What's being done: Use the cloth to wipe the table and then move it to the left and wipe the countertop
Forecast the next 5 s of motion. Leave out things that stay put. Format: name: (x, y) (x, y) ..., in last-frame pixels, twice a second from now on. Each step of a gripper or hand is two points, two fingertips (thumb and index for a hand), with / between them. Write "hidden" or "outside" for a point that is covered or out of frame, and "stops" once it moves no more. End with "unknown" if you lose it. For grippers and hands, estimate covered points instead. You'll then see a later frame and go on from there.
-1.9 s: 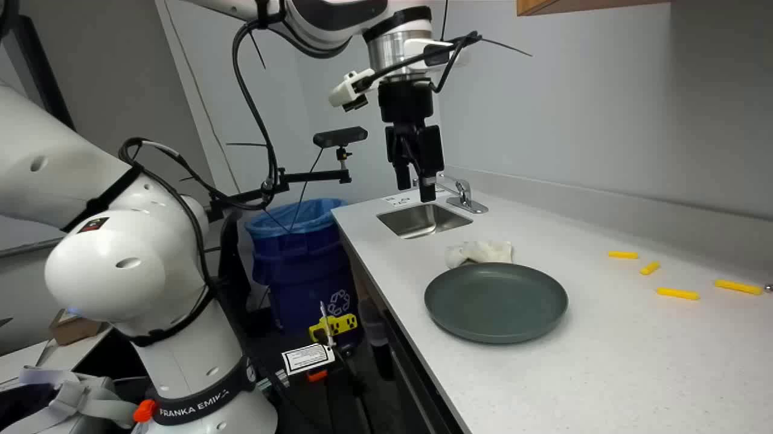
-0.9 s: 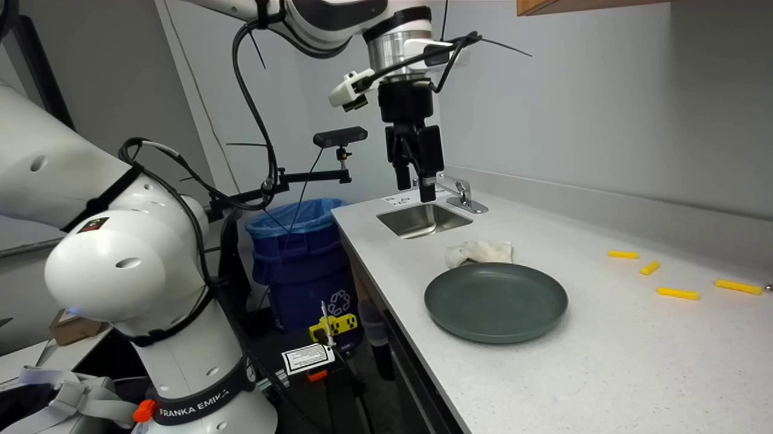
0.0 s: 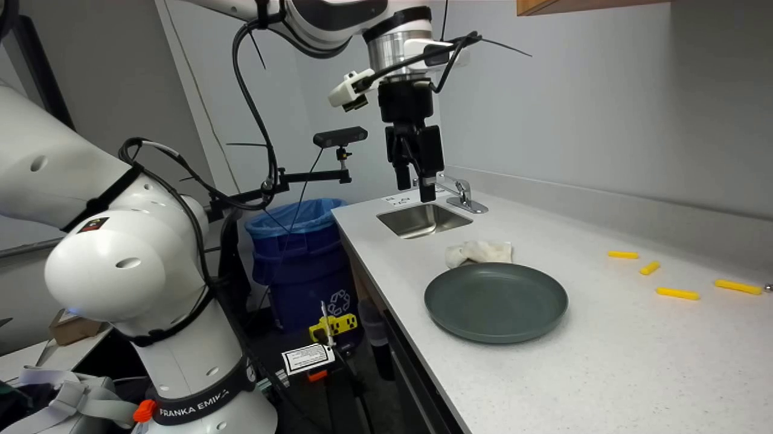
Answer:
gripper: (429, 200)/(407, 190) (429, 200)/(407, 190) (429, 200)/(407, 190) (429, 200)/(407, 190) (429, 200)/(407, 190) (476, 169)/(447, 165) (515, 158)/(484, 155) (511, 167)/(480, 163) (495, 205)/(466, 198) (477, 223)/(448, 218) (467, 236)/(434, 232)

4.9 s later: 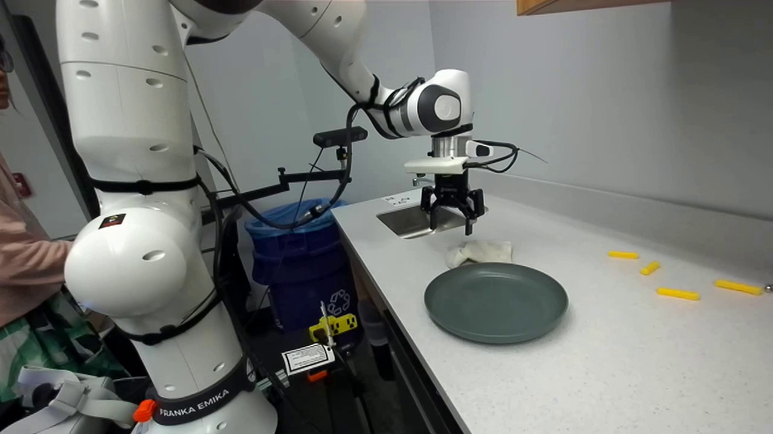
white cloth: (479, 254) (479, 254) (479, 254) (479, 254) (479, 254) (479, 254) (480, 254) (481, 254) (486, 236) (493, 206) (492, 187)
white VR controller: hidden (97, 231) hidden hidden hidden hidden hidden (103, 229) (91, 202) (75, 173) (74, 176)
human hand: outside outside outside outside outside (97, 252)/(111, 268) outside outside outside (82, 174)/(101, 187) (80, 176)/(99, 190)
gripper: (468, 234)/(436, 230) (469, 236)/(436, 232) (489, 227)/(457, 225) (502, 242)/(471, 239) (516, 242)/(489, 241) (517, 239)/(485, 238) (513, 246)/(483, 242) (505, 248)/(490, 246) (498, 228)/(497, 228) (492, 177)/(490, 177) (491, 158)/(488, 158)

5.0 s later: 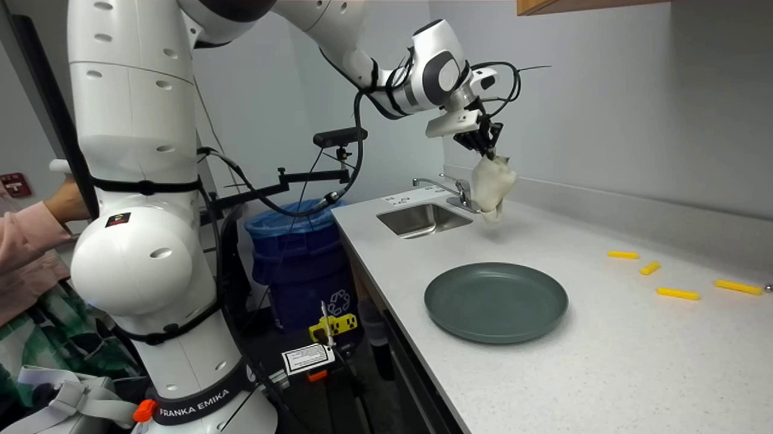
white cloth: (492, 187) (499, 233) (500, 231) (500, 232) (500, 233) (500, 234) (500, 233) (499, 229) (495, 216) (490, 213) (491, 225)
white VR controller: (74, 176) (79, 182) hidden hidden hidden hidden hidden hidden (52, 226) (19, 237) hidden
human hand: (80, 176)/(99, 190) (85, 183)/(103, 197) outside outside outside outside outside outside (57, 224)/(80, 237) (28, 229)/(57, 242) outside
gripper: (491, 158)/(488, 158) (493, 160)/(485, 161) (503, 174)/(479, 174) (512, 201)/(483, 197) (513, 220)/(485, 214) (513, 233)/(485, 225) (512, 240)/(486, 232) (504, 234)/(494, 231) (491, 216)/(487, 215) (487, 217)/(483, 216) (490, 224)/(486, 222)

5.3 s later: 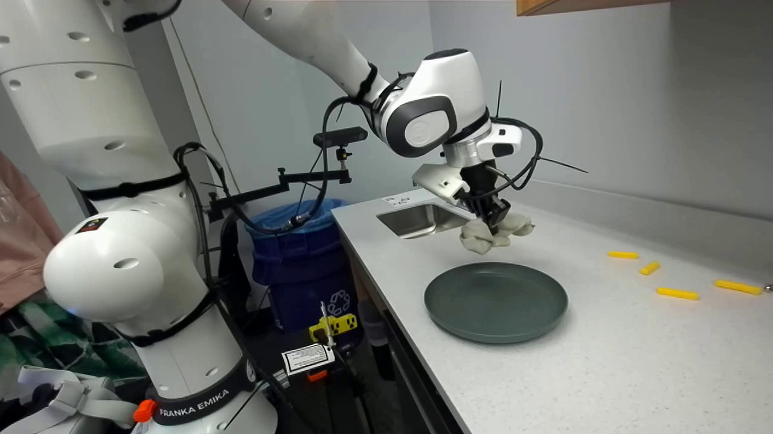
white cloth: (494, 233) (493, 252) (499, 259) (499, 274) (484, 271) (472, 271) (461, 273) (465, 270) (486, 261) (493, 257) (481, 258)
white VR controller: hidden (23, 297) (46, 305) (49, 285) (20, 270) (17, 287) (19, 309) (22, 323) (25, 330) (19, 322) (14, 318)
human hand: outside (30, 291)/(57, 306) (51, 301)/(75, 317) (51, 288)/(68, 306) (25, 267)/(49, 283) (25, 283)/(47, 302) (29, 305)/(48, 328) (29, 321)/(48, 344) (25, 329)/(47, 347) (27, 318)/(49, 334) (24, 310)/(49, 326)
gripper: (493, 234)/(489, 231) (492, 254)/(489, 251) (498, 261)/(494, 259) (497, 281)/(493, 278) (482, 275)/(478, 273) (470, 277)/(466, 274) (453, 279)/(449, 277) (461, 273)/(457, 271) (482, 266)/(479, 265) (495, 262)/(492, 262) (478, 259)/(475, 257)

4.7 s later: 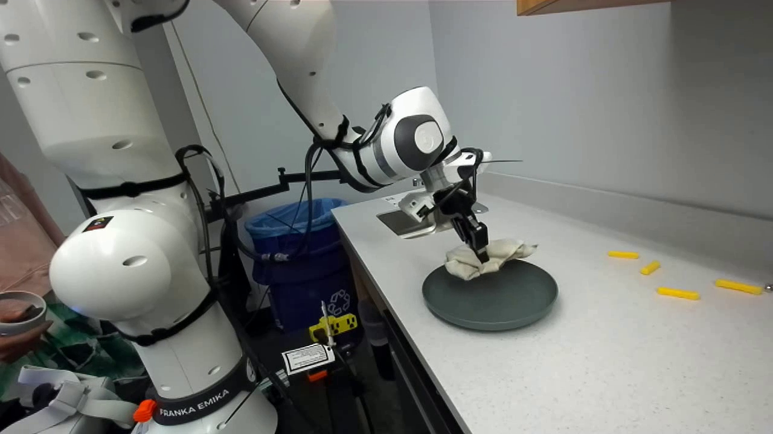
white cloth: (486, 258) (477, 258) (477, 258) (518, 264) (500, 267) (478, 266) (465, 264) (468, 264) (479, 204) (483, 176) (486, 174)
white VR controller: (16, 317) (12, 318) (6, 316) (6, 324) (21, 318) (19, 322) (5, 334) (4, 325) (13, 318) (17, 309) (3, 315)
human hand: (24, 310)/(51, 324) (24, 310)/(47, 327) (16, 312)/(36, 330) (14, 319)/(31, 340) (31, 313)/(52, 330) (29, 319)/(52, 333) (12, 333)/(34, 350) (12, 325)/(33, 340) (23, 312)/(44, 330) (17, 301)/(51, 318) (13, 310)/(37, 326)
gripper: (484, 261)/(481, 259) (473, 259)/(471, 256) (472, 258)/(469, 255) (516, 269)/(513, 266) (500, 267)/(497, 265) (464, 266)/(461, 263) (460, 265)/(458, 262) (464, 265)/(462, 262) (476, 209)/(473, 206) (480, 178)/(477, 176) (483, 177)/(479, 175)

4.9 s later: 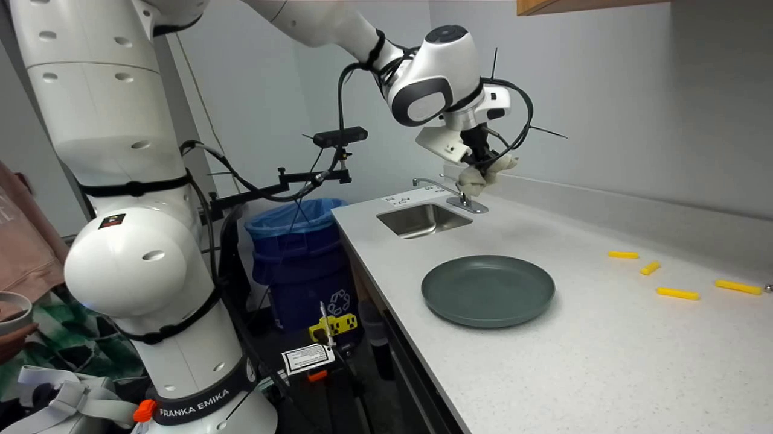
white cloth: (486, 174) (487, 175) (487, 175) (488, 175) (494, 191) (531, 231) (572, 258) (603, 270) (609, 277) (588, 294) (589, 296)
white VR controller: (4, 315) (1, 316) (2, 306) (26, 258) (47, 236) (17, 262) hidden hidden (0, 282) (0, 279) hidden
human hand: (13, 310)/(37, 325) (11, 311)/(34, 328) (11, 301)/(38, 315) (32, 252)/(61, 265) (52, 227)/(76, 245) (23, 257)/(43, 271) outside outside outside (0, 277)/(7, 293) (2, 246)/(5, 269)
gripper: (482, 176)/(479, 174) (484, 178)/(480, 176) (484, 178)/(480, 177) (484, 178)/(481, 177) (485, 187)/(482, 185) (527, 238)/(523, 235) (568, 268)/(564, 264) (596, 278)/(593, 274) (603, 278)/(601, 275) (576, 286)/(568, 274) (578, 283)/(564, 262)

